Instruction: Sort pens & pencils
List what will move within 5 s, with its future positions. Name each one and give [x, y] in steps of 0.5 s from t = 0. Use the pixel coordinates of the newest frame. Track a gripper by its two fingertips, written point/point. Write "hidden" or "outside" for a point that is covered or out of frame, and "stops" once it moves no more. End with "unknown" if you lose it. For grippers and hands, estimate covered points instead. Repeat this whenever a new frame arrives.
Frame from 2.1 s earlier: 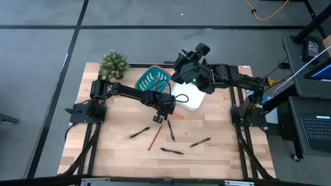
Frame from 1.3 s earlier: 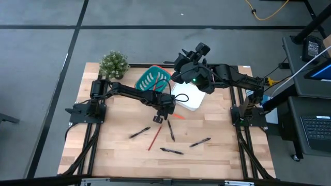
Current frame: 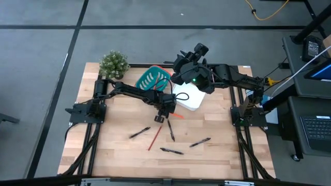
orange pencil: [172, 113] [171, 113] [171, 113] [172, 107] [173, 103] stops
robot's left gripper: [167, 112]/[167, 114] [167, 113]/[167, 113] [166, 113]/[166, 113] [166, 112]/[166, 112] [168, 102]/[167, 103] [169, 100]/[168, 102] [168, 100]/[168, 102] [169, 100]/[168, 102] [170, 101]/[169, 103] [169, 102]/[169, 104] [172, 102]/[171, 104]

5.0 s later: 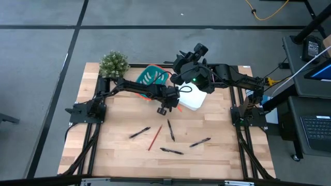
robot's left gripper: [172, 102]/[171, 104] [174, 104]/[173, 106] [176, 105]/[175, 107] [176, 105]/[175, 107] [177, 106]/[176, 108] [177, 104]/[176, 106] [173, 99]/[172, 101] [172, 98]/[171, 100] stops

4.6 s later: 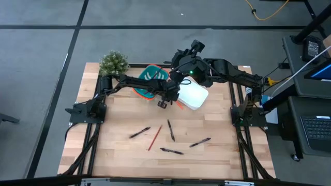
orange pencil: [174, 101] [174, 100] [175, 100] [175, 103] [174, 110] [174, 117] [174, 119] [174, 120] [173, 120] [171, 119] [171, 114]
robot's left gripper: [172, 96]/[171, 98] [172, 97]/[172, 99] [172, 98]/[171, 100] [171, 103]/[170, 105] [170, 112]/[169, 114] [169, 120]/[168, 122] [168, 121]/[168, 121] [168, 120]/[168, 121] [169, 120]/[168, 120] [168, 117]/[168, 118] [169, 113]/[168, 113]

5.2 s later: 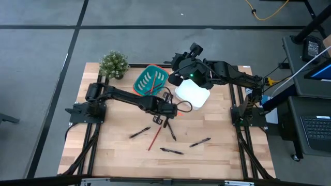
orange pencil: [170, 111] hidden [151, 84] [149, 82] [150, 81] [151, 82] [154, 85] [156, 87] stops
robot's left gripper: [168, 107]/[168, 107] [156, 83]/[156, 83] [150, 79]/[150, 80] [145, 78]/[146, 79] [146, 81]/[147, 81] [148, 81]/[148, 82] [148, 83]/[149, 84] [147, 78]/[148, 80] [140, 82]/[141, 84] [138, 119]/[139, 122] [151, 137]/[153, 139]
robot's right gripper: [173, 58]/[175, 54] [173, 58]/[175, 54] [174, 59]/[176, 55] [174, 59]/[176, 56] [174, 61]/[177, 58] [175, 62]/[177, 58] [175, 62]/[177, 59] [176, 63]/[178, 59] [182, 63]/[184, 59] [186, 56]/[189, 52] [189, 51]/[192, 47]

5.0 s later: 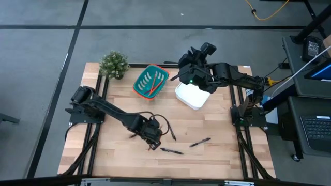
red pencil: [155, 137] [155, 137] [155, 137] [155, 138] [155, 138] [155, 137] [154, 135] [154, 130] [153, 117] [150, 95] [151, 83]
robot's left gripper: [151, 137]/[153, 139] [154, 136]/[156, 138] [155, 136]/[157, 138] [154, 138]/[156, 139] [153, 137]/[155, 138] [153, 137]/[154, 137] [153, 133]/[153, 134] [155, 130]/[156, 131] [153, 116]/[154, 117] [150, 94]/[151, 94] [149, 79]/[150, 80]
robot's right gripper: [189, 51]/[192, 47] [187, 56]/[189, 53] stops

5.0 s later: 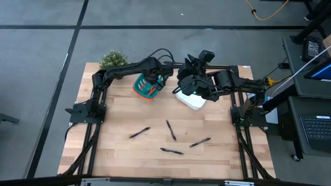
robot's left gripper: [149, 79]/[150, 80] [149, 80]/[149, 81] [150, 81]/[150, 82] [147, 82]/[147, 83] [147, 97]/[148, 98] [138, 122]/[139, 123] [131, 118]/[132, 120] [124, 116]/[125, 117] [126, 110]/[127, 111] stops
robot's right gripper: [186, 58]/[188, 55] [187, 56]/[189, 53] [187, 55]/[189, 51] [190, 49]/[193, 46] [191, 52]/[193, 49] [186, 76]/[188, 73] [167, 110]/[168, 107] [170, 120]/[171, 117] [172, 121]/[174, 119] [174, 127]/[176, 125] [172, 131]/[174, 129]

